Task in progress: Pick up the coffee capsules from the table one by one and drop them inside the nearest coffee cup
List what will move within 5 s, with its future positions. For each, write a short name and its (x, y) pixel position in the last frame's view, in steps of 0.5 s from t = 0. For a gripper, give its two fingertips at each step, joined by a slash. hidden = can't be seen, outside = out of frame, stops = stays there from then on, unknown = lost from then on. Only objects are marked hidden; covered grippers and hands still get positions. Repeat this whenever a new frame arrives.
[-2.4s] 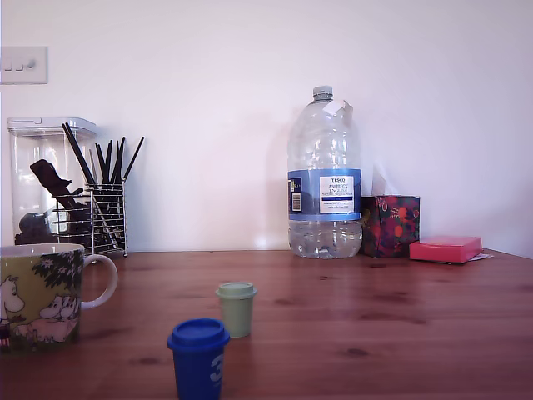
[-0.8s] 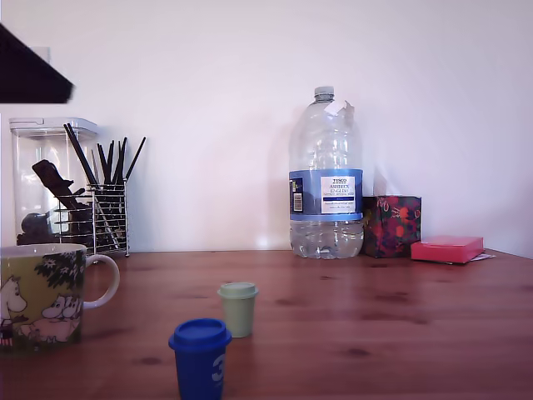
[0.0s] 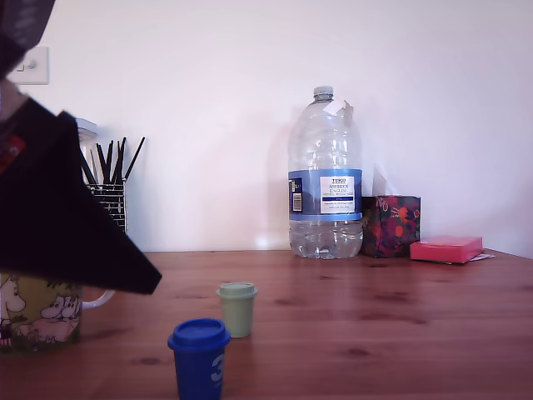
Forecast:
blue coffee capsule: (199, 361) (199, 361) (199, 361) (199, 361) (199, 361) (199, 361) (198, 360) (213, 338) (247, 295) (205, 258) (143, 223)
gripper: (149, 282)/(150, 282) (140, 304)/(187, 311) (171, 307)/(227, 325) (187, 322)/(243, 338) (174, 339)/(228, 350) (174, 381)/(230, 398) (191, 342)/(247, 351) (205, 340)/(236, 345) (239, 308)/(270, 308) (254, 254)/(283, 253) (156, 188)/(181, 187)

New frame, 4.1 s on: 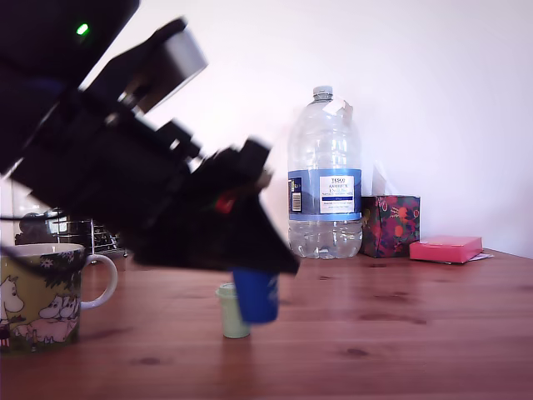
blue coffee capsule: (254, 287) (192, 251) (130, 216) (77, 199) (37, 211) (4, 220) hidden hidden hidden hidden hidden
gripper: (258, 280)/(289, 278) (241, 230)/(269, 228) (133, 186)/(158, 185) (59, 184)/(85, 185) (22, 195)/(51, 197) (7, 209)/(41, 213) (1, 210)/(45, 214) (59, 190)/(64, 190) (140, 163)/(141, 163) (214, 175)/(214, 175) (231, 242)/(232, 241)

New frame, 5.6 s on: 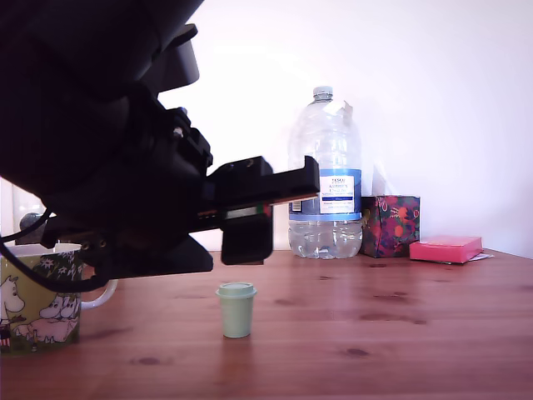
pale green coffee capsule: (236, 310) (236, 310) (236, 310) (240, 309) (247, 305) (246, 308) (246, 308) (246, 307) (247, 307) (256, 290) (271, 262)
pale green capsule lid: (236, 290) (236, 290) (236, 290) (240, 289) (248, 286) (245, 288) (245, 288) (245, 287) (245, 285) (322, 288) (450, 294)
gripper: (215, 266)/(260, 258) (194, 289)/(257, 281) (197, 298)/(257, 287) (197, 303)/(255, 292) (232, 298)/(286, 289) (224, 311)/(276, 304) (227, 318)/(279, 311) (227, 312)/(278, 306) (239, 306)/(269, 303) (246, 304)/(274, 301) (262, 267)/(287, 265)

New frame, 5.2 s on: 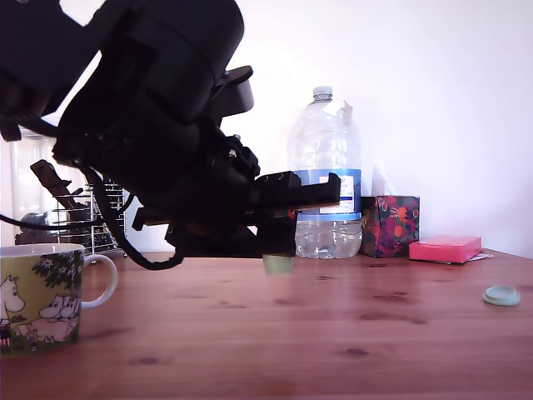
pale green coffee capsule: (277, 251) (188, 193) (105, 148) (55, 151) (46, 150) (26, 170) (29, 214) (31, 227) (30, 232) (20, 247) (13, 254)
gripper: (266, 253)/(292, 251) (205, 181)/(232, 178) (85, 158)/(114, 159) (33, 150)/(61, 148) (33, 154)/(57, 150) (13, 166)/(37, 163) (19, 224)/(41, 222) (21, 224)/(43, 222) (18, 227)/(40, 226) (8, 228)/(51, 225) (16, 206)/(48, 204)

